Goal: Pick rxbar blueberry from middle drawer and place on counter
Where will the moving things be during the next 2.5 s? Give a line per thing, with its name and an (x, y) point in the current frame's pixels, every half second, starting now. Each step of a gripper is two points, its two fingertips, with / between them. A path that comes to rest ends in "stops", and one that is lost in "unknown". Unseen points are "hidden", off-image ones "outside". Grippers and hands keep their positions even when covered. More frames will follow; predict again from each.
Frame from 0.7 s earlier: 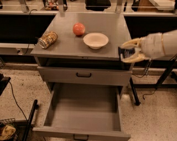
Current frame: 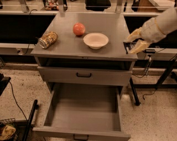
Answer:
dark blue snack bar: (133, 47) (119, 44) (113, 42) (112, 41) (108, 43) (107, 46)
robot gripper with yellow fingers: (125, 41)/(129, 53) (112, 38)/(116, 49) (105, 36)/(110, 46) (104, 35)/(109, 45) (103, 34)/(107, 46) (102, 25)/(113, 50)

